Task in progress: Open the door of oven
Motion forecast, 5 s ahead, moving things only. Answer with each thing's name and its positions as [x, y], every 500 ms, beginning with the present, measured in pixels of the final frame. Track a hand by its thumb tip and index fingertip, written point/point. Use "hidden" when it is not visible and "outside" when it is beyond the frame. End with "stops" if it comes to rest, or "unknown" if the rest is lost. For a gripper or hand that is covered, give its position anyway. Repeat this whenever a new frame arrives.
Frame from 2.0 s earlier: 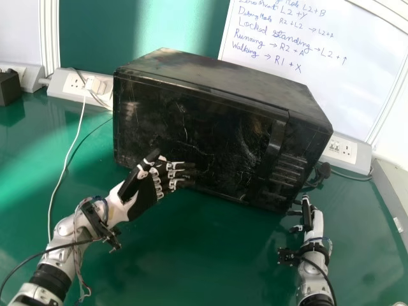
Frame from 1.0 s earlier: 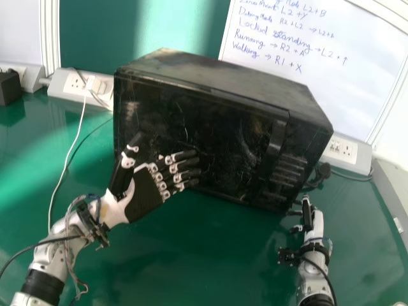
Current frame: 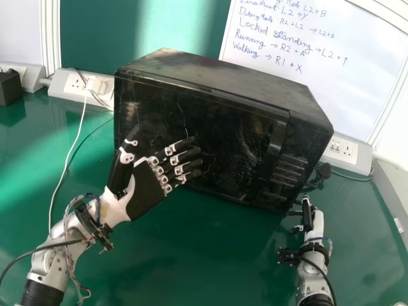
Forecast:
left hand: [139, 125]/[194, 138] [166, 126]/[214, 142] [179, 119]/[222, 134] [193, 118]/[228, 133] [206, 119]/[235, 138] [217, 122]/[242, 142] [225, 123]/[245, 144] [228, 125]/[245, 146] [236, 127]/[250, 148] [244, 128]/[256, 150] [250, 130]/[260, 152]

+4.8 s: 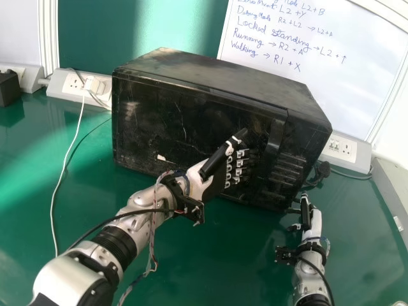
left hand: [246, 129]/[258, 151] [256, 131]/[264, 152] [263, 134]/[269, 156] [266, 136]/[272, 159] [272, 139]/[276, 165] [279, 144]/[281, 173] [285, 147]/[286, 182] [286, 147]/[282, 186] [287, 148]/[277, 189] [286, 149]/[270, 191] [282, 151]/[265, 192]

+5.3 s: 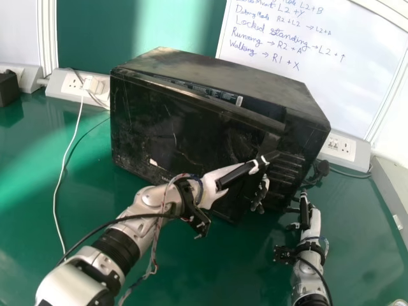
black oven door: [187, 145] [178, 144] [169, 145] [165, 147] [160, 149] [154, 151] [147, 152] [142, 153] [136, 155] [133, 157] [132, 160]
left hand: [279, 154]/[262, 193] [268, 157]/[251, 197] [255, 160]/[237, 199] [242, 166]/[223, 207] [226, 167]/[207, 212] [211, 167]/[195, 215] [196, 168]/[183, 217] [183, 170]/[171, 222] [170, 172]/[159, 226] [155, 176]/[146, 231] [127, 187]/[120, 240]

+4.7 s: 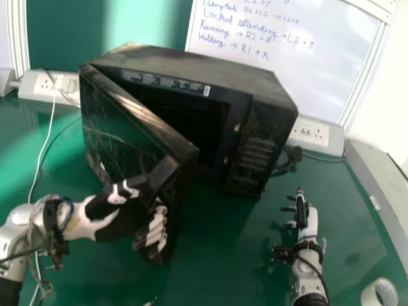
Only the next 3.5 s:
black oven door: [132, 158] [133, 162] [128, 162] [120, 163] [117, 164] [112, 163] [98, 154] [84, 145]
left hand: [149, 178]/[141, 233] [112, 193]/[106, 245] [84, 188]/[88, 237] [68, 185]/[76, 237] [64, 187]/[72, 235] [62, 188]/[69, 234] outside outside
right hand: [300, 187]/[287, 197] [300, 187]/[287, 197] [299, 187]/[287, 198] [298, 187]/[287, 198] [299, 187]/[287, 198] [300, 189]/[288, 199] [305, 192]/[292, 200] [310, 194]/[297, 202]

